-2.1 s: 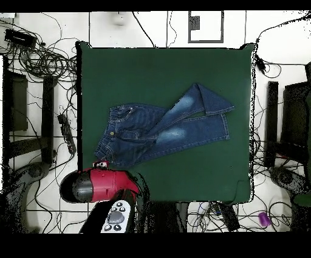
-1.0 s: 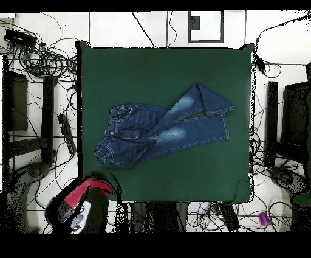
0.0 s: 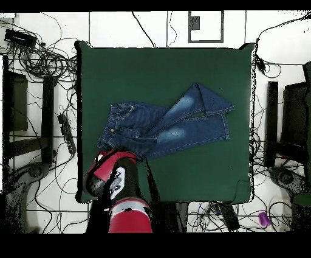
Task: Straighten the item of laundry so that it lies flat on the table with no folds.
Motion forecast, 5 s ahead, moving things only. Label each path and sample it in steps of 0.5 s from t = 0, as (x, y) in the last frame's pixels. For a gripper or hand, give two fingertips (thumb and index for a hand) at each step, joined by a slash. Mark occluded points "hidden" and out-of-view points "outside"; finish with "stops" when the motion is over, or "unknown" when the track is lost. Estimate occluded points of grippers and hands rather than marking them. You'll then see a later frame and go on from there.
gripper: (110, 150)/(118, 153) (112, 143)/(120, 147) (103, 138)/(111, 143) (69, 140)/(78, 144) (73, 132)/(82, 137) (109, 110)/(117, 117) (145, 104)/(153, 111) (158, 113)/(167, 118) (144, 122)/(153, 124) (140, 123)/(149, 124) (140, 122)/(148, 124)

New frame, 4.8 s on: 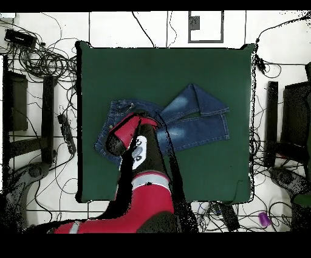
small red tool: (284, 157) (284, 157) (284, 157) (284, 157) (284, 157) (284, 157) (290, 158) (298, 159) hidden hidden (288, 75)
hand on the left: outside (277, 47)/(272, 55) (277, 47)/(271, 55) (272, 53)/(266, 60) (268, 57)/(263, 64) (268, 56)/(262, 64) stops
hand on the right: outside (298, 50)/(298, 57) (285, 64)/(285, 72) (280, 70)/(281, 78) (281, 113)/(286, 119) (282, 148)/(288, 154) (285, 153)/(290, 159) (292, 148)/(298, 155) (300, 132)/(305, 139) (298, 109)/(303, 120) (282, 70)/(285, 79)
gripper: (140, 123)/(148, 124) (140, 122)/(148, 124) (140, 120)/(148, 124) (140, 119)/(148, 124) (140, 118)/(147, 124) (139, 115)/(144, 122) (137, 111)/(140, 119) (137, 110)/(140, 119) (138, 108)/(141, 116) (141, 107)/(142, 116) (140, 107)/(142, 115)

